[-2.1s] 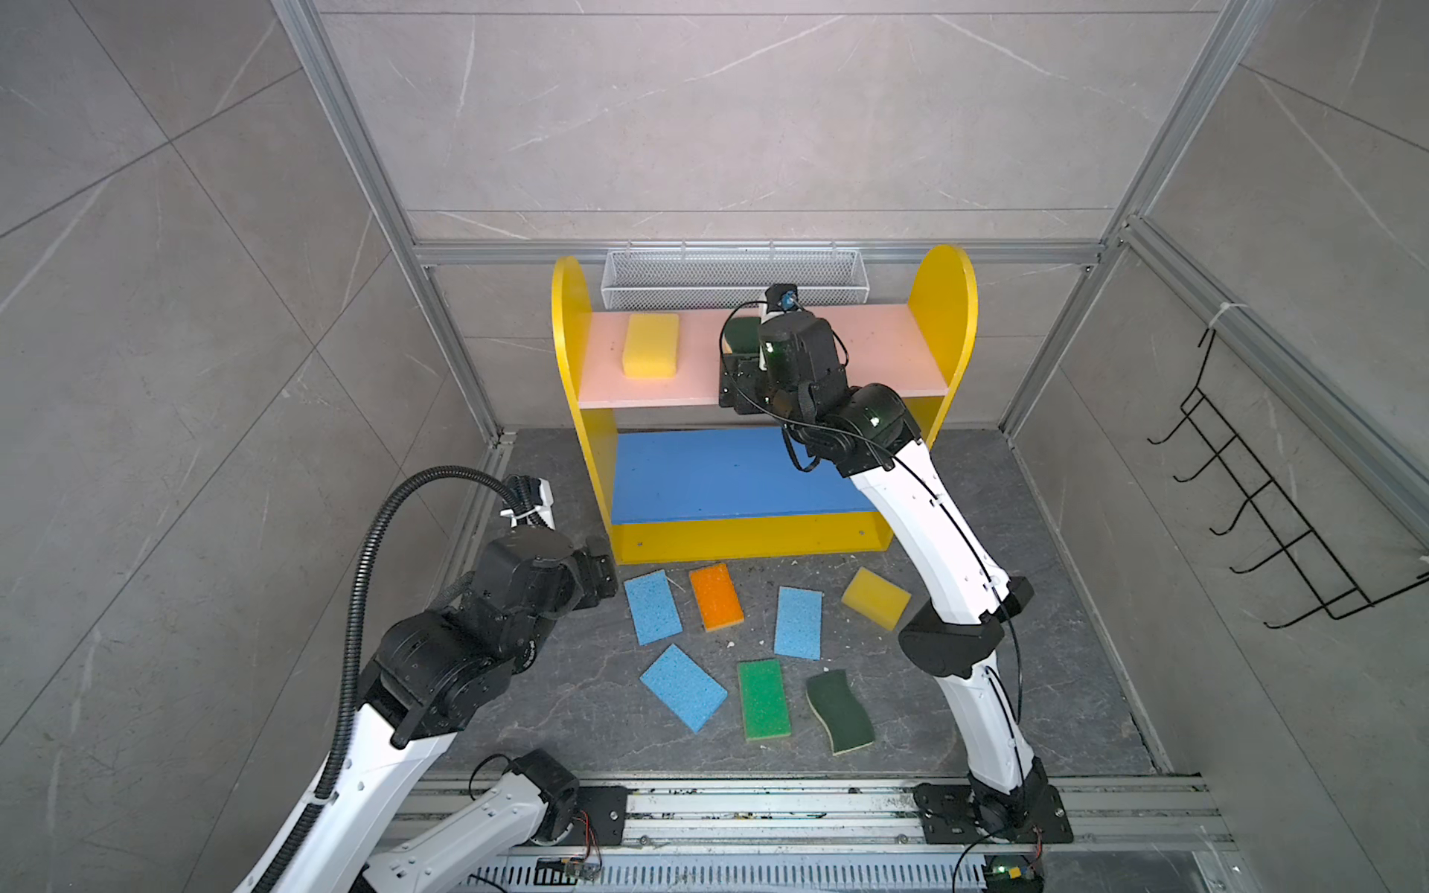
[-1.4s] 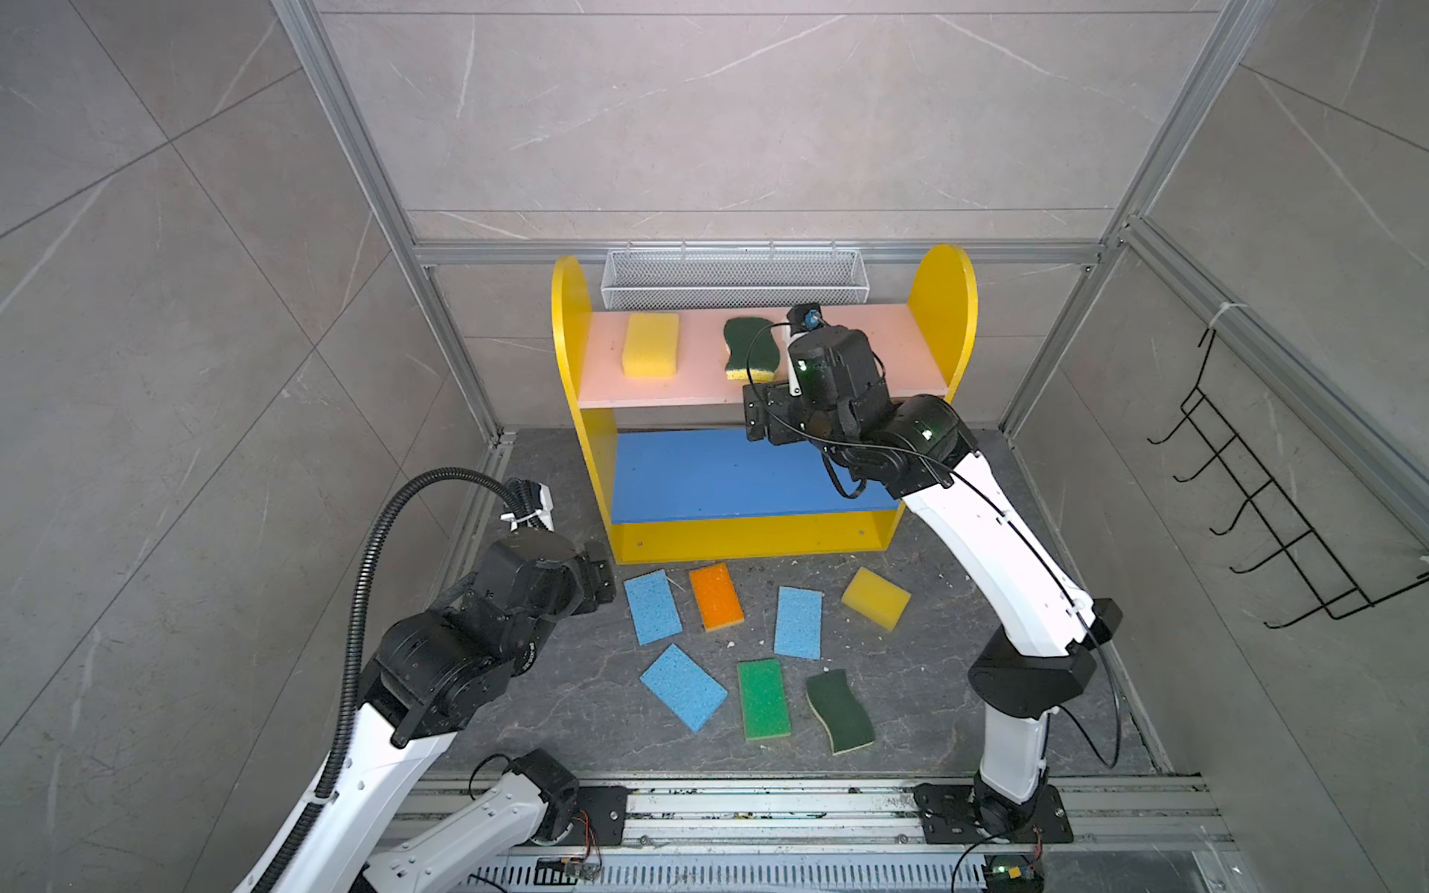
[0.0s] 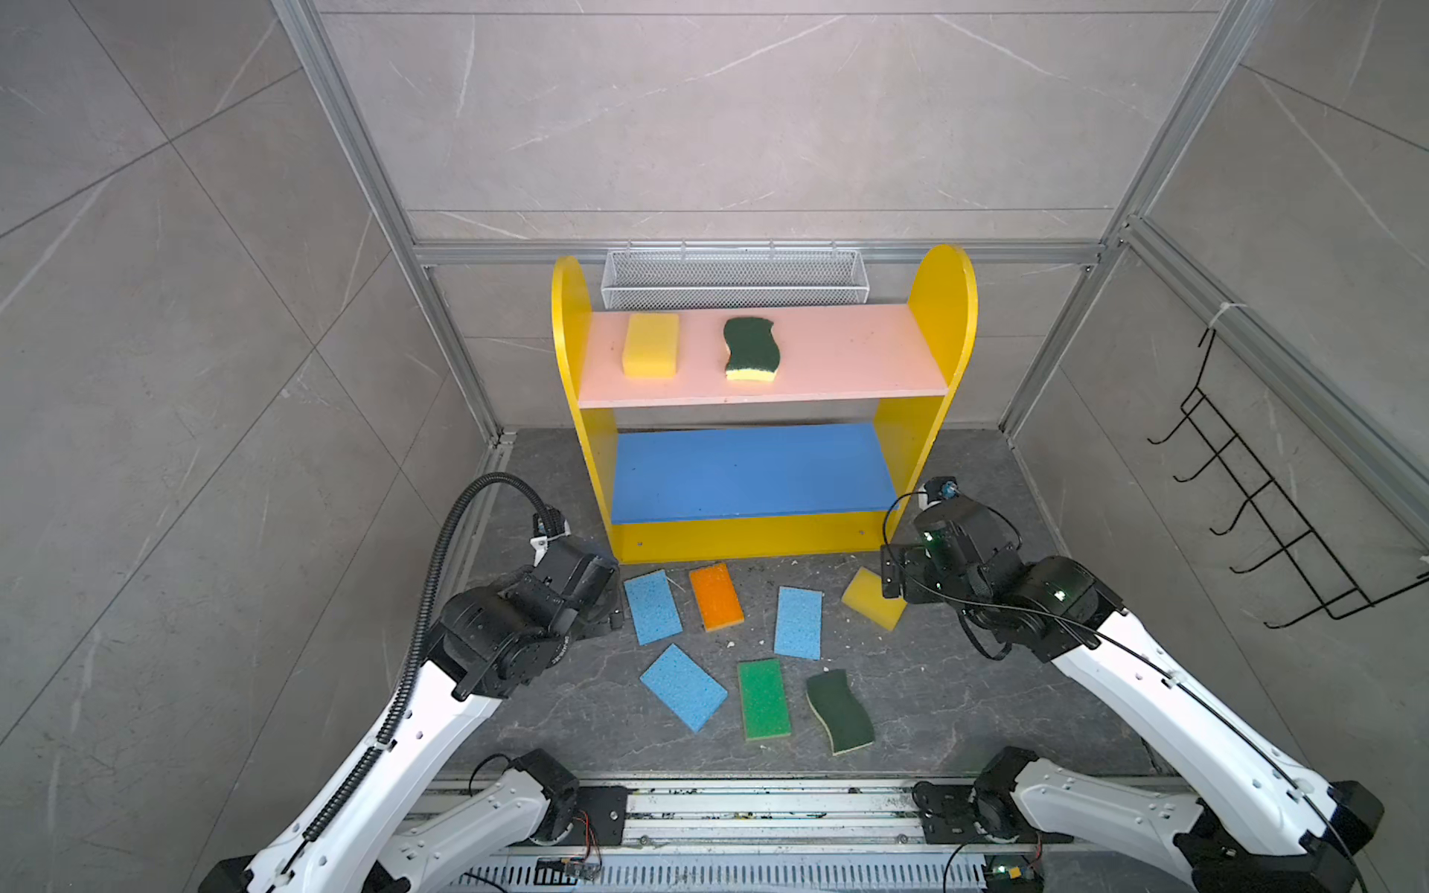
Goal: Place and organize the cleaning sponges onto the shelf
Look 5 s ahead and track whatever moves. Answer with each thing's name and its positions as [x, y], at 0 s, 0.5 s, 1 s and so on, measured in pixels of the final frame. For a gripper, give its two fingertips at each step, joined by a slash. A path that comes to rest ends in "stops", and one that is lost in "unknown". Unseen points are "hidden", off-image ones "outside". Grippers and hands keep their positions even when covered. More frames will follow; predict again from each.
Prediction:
robot's left gripper: [547, 604]/[608, 591] [556, 613]/[615, 601] [555, 619]/[612, 605] [559, 624]/[615, 609] stops
robot's right gripper: [884, 558]/[951, 554] [892, 584]/[951, 595] [895, 590]/[947, 609] [885, 571]/[926, 590] [875, 573]/[914, 591] [871, 577]/[909, 595] [858, 594]/[897, 607] [842, 609]/[882, 618] [835, 620]/[882, 623] stops

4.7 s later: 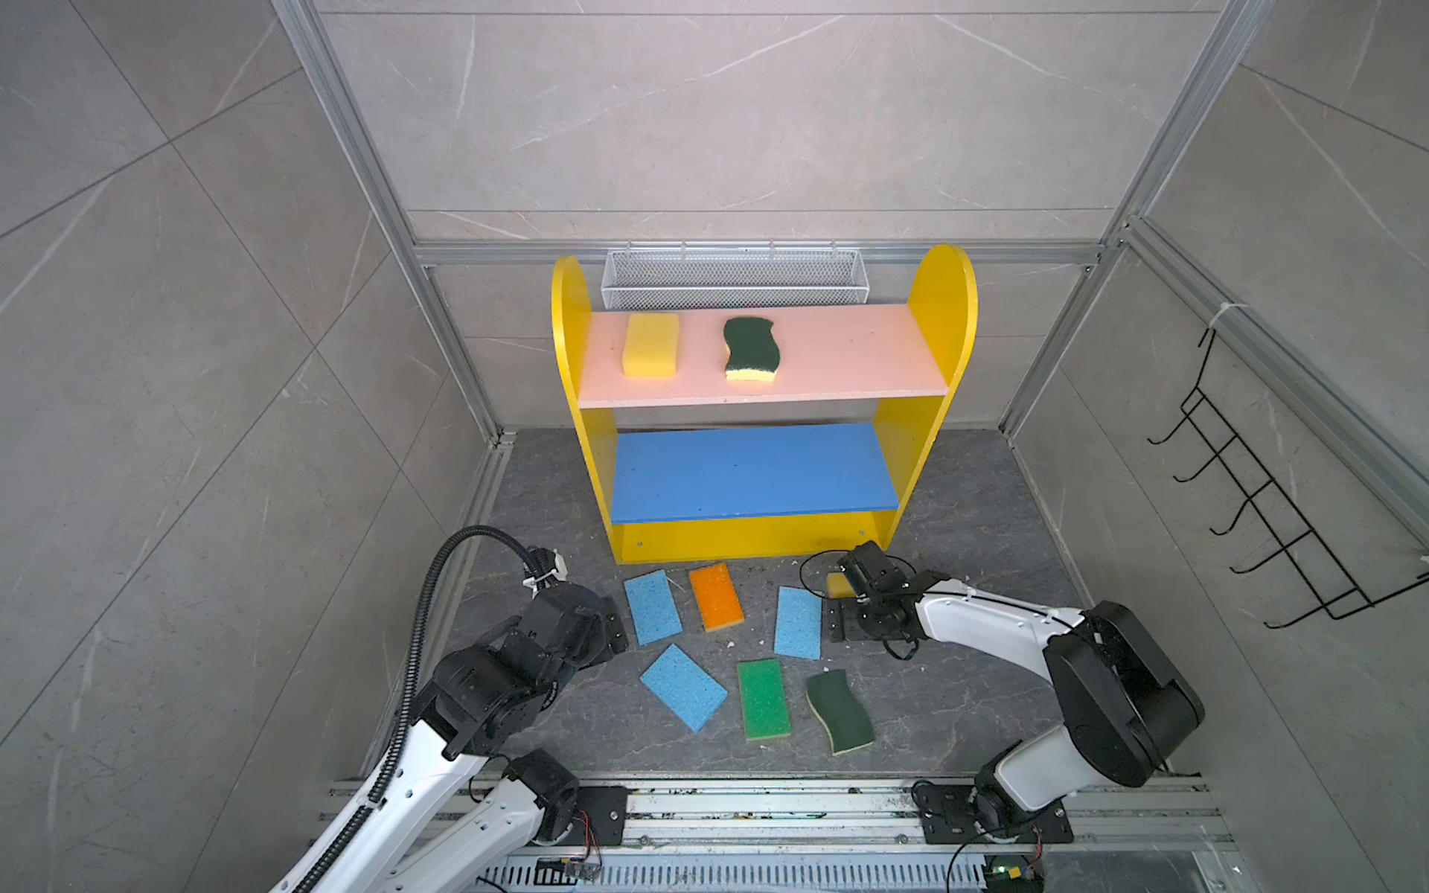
yellow sponge: [849, 601] [850, 599] [851, 597] [858, 572] [872, 518] [886, 460] [864, 402] [851, 355] [844, 337] [857, 334] [862, 334]
robot's right gripper: [833, 624]/[884, 622] [833, 616]/[879, 614] [838, 615]/[875, 614] [845, 591]/[880, 591] [854, 538]/[893, 539] [864, 482]/[903, 482] [840, 424]/[880, 423] [827, 379]/[870, 377] [823, 360]/[869, 356] [841, 350]/[887, 348] [839, 350]/[885, 349]

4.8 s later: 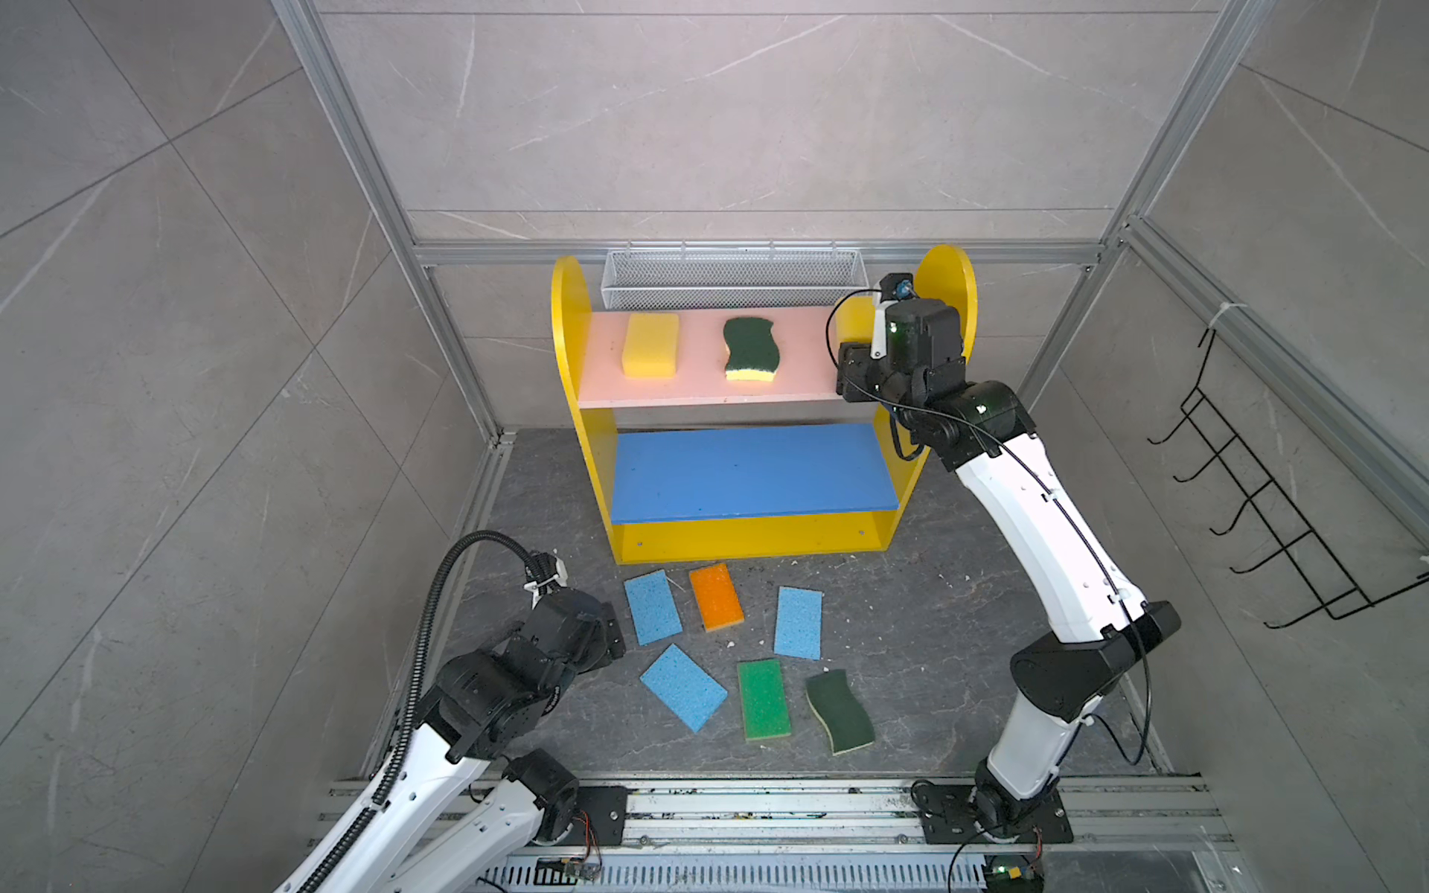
robot's left gripper: [561, 632]/[614, 616] [562, 631]/[616, 616] [562, 631]/[617, 616] [561, 633]/[615, 617] [559, 632]/[613, 615] [564, 631]/[618, 614] [570, 638]/[624, 623] [581, 658]/[632, 642] [615, 653]/[661, 638] [679, 639]/[724, 633] [695, 624]/[745, 616]
robot's right gripper: [841, 353]/[885, 352] [835, 352]/[884, 350] [833, 355]/[887, 354] [832, 358]/[888, 355] [844, 360]/[905, 356] [868, 379]/[938, 377] [852, 474]/[915, 472] [860, 567]/[917, 575] [853, 614]/[907, 628] [851, 629]/[905, 642] [849, 630]/[903, 643]

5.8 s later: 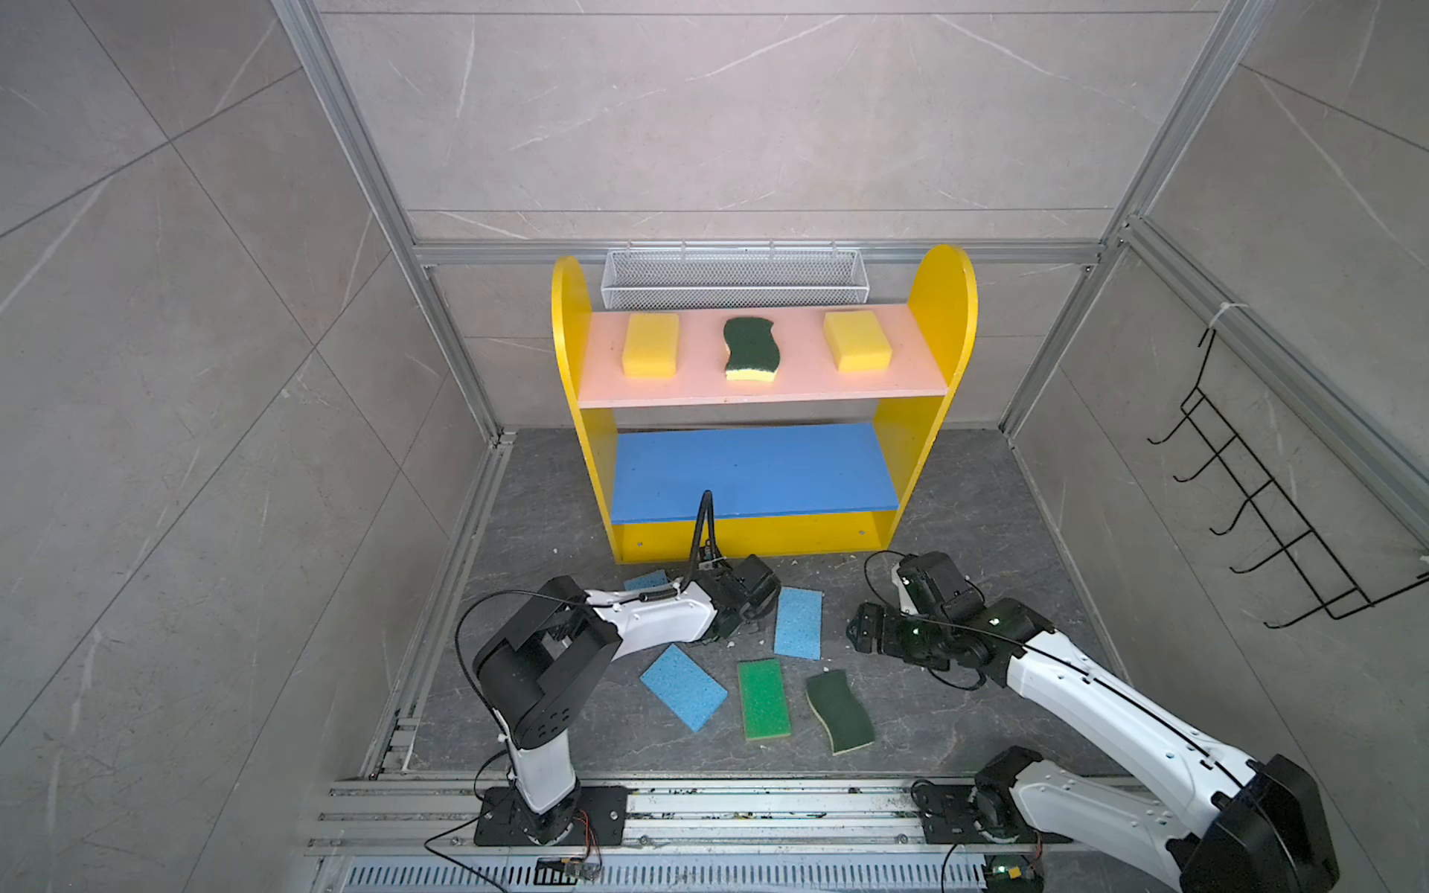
orange sponge: hidden hidden hidden [692, 545] [674, 507] [661, 479] stops
robot's left gripper: [701, 624]/[748, 613] [699, 621]/[739, 611] [684, 615]/[721, 609] [662, 577]/[703, 577] [636, 536]/[676, 538] [641, 503]/[679, 505] [641, 494]/[678, 495] [644, 498]/[681, 499] [647, 488]/[685, 490] [641, 487]/[682, 488] [633, 496]/[678, 496]

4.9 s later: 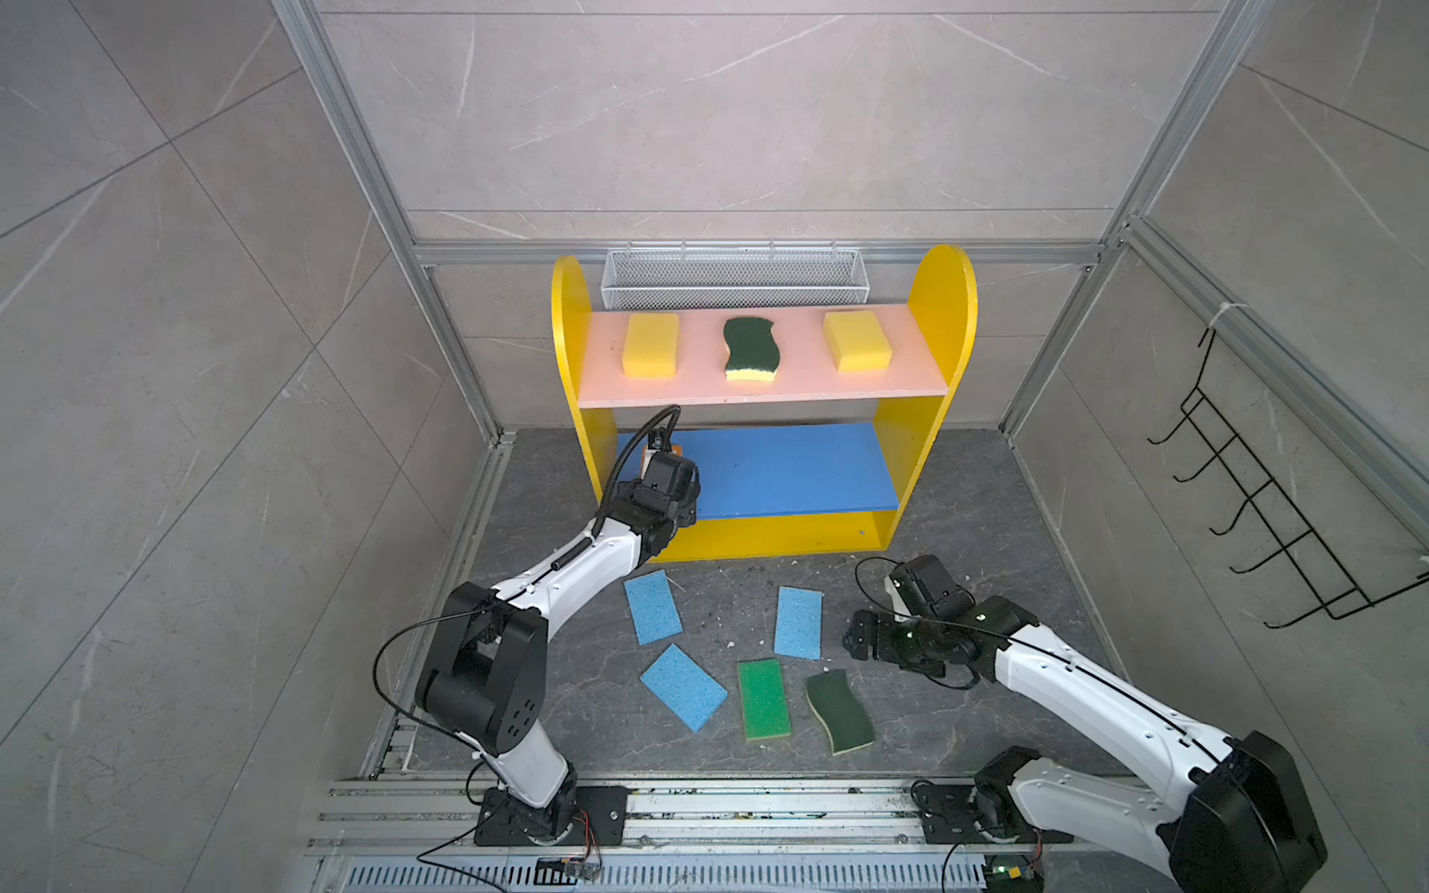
robot's left gripper: [636, 493]/[680, 493] [636, 499]/[683, 500] [634, 500]/[684, 502] [634, 496]/[685, 498] [638, 490]/[689, 491] [641, 492]/[687, 491] [644, 493]/[682, 492] [637, 498]/[678, 495] [636, 505]/[684, 504] [625, 528]/[678, 527] [588, 590]/[642, 581]
robot's right gripper: [844, 643]/[898, 655] [845, 642]/[898, 655] [846, 642]/[900, 654] [848, 644]/[902, 656] [849, 643]/[903, 656] [849, 643]/[903, 655] [850, 643]/[904, 656] [850, 642]/[904, 655] [851, 641]/[904, 654] [843, 646]/[897, 657] [800, 647]/[856, 654]

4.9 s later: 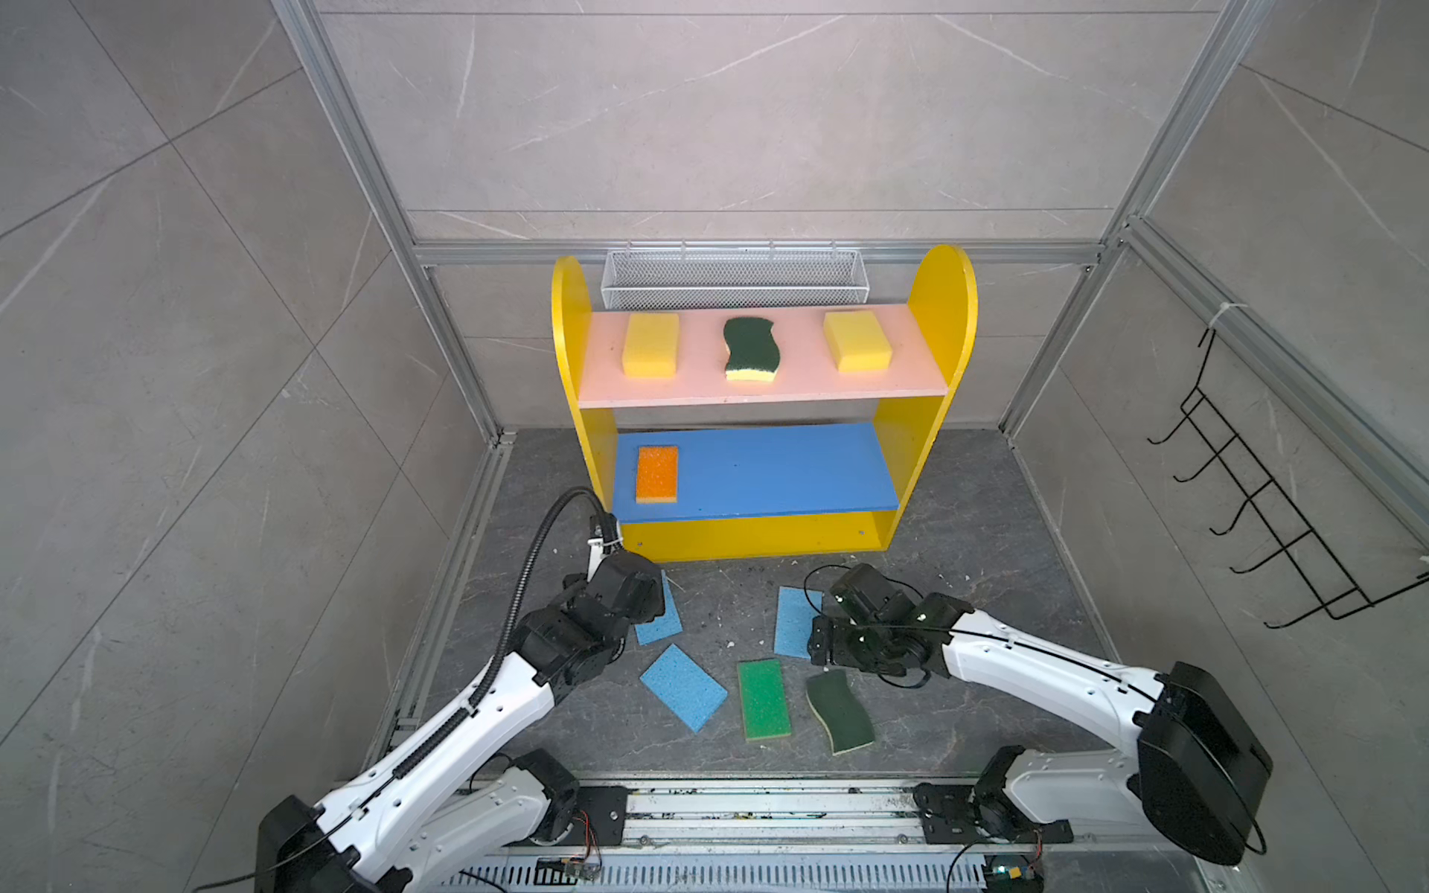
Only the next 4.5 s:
blue sponge: [797, 623] hidden hidden hidden hidden hidden [766, 511] [756, 494] [752, 470] [750, 464]
robot's left gripper: [595, 579]/[649, 572] [578, 612]/[632, 599] [574, 622]/[628, 608] stops
robot's right gripper: [809, 647]/[864, 655] [784, 643]/[840, 652] [769, 641]/[825, 646] [769, 639]/[823, 644] [782, 638]/[823, 641] [794, 619]/[836, 619] [767, 563]/[810, 560] [741, 520]/[784, 515] [735, 493]/[776, 488] [738, 485]/[779, 481]

